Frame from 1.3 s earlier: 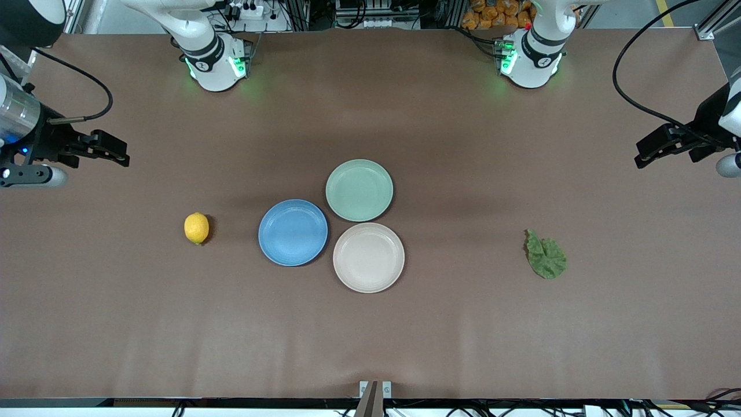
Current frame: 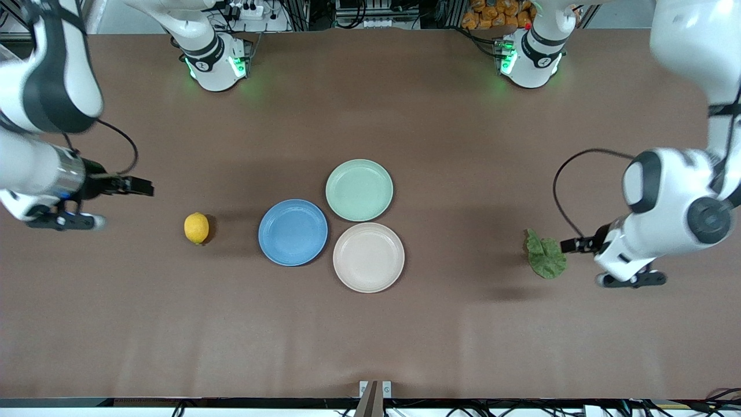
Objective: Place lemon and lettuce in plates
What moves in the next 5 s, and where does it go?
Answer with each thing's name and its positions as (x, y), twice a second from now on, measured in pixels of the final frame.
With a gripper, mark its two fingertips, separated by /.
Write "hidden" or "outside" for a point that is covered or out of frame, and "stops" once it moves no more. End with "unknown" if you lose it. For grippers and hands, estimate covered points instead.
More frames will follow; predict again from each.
yellow lemon: (197, 228) (197, 228) (197, 228) (196, 229) (198, 229) (235, 230) (256, 230) (271, 230) (281, 230) stops
green lettuce leaf: (545, 256) (545, 256) (545, 256) (524, 257) (476, 259) (398, 257) (375, 257) stops
robot's left gripper: (566, 249)/(602, 247) (543, 263)/(574, 262) (534, 260)/(560, 259) (541, 263)/(544, 263) (471, 260)/(472, 260) (394, 256)/(395, 256) (373, 264)/(384, 262) (405, 271)/(439, 265) (519, 246)/(562, 241) (614, 194)/(664, 190) (639, 168)/(689, 162)
robot's right gripper: (113, 190)/(150, 191) (174, 219)/(205, 219) (183, 222)/(213, 222) (183, 223)/(212, 223) (186, 223)/(205, 222) (214, 227)/(235, 227) (267, 221)/(287, 224) (272, 223)/(291, 226) (266, 228)/(296, 232) (227, 221)/(261, 223) (127, 184)/(170, 184)

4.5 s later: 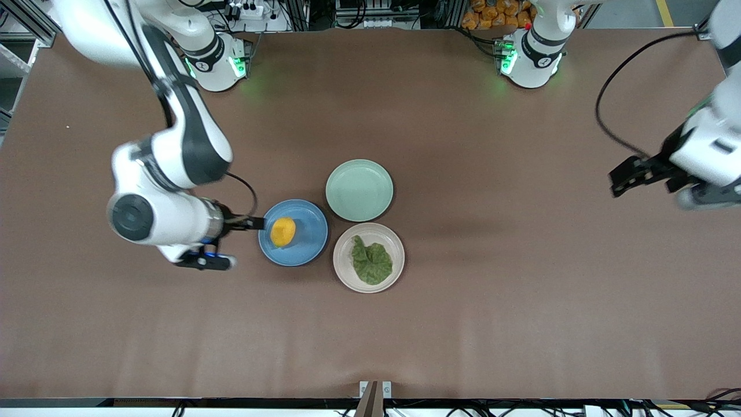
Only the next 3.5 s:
robot's left gripper: (614, 194)/(664, 190) (639, 168)/(689, 162) (620, 163)/(671, 160) (630, 163)/(681, 158) (629, 163)/(681, 158) (627, 157)/(677, 153) stops
robot's right gripper: (227, 221)/(261, 223) (127, 184)/(169, 184) (96, 174)/(143, 175) (95, 163)/(143, 165) (71, 154)/(118, 159) (67, 154)/(114, 159) (77, 152)/(125, 156) (77, 152)/(125, 156)

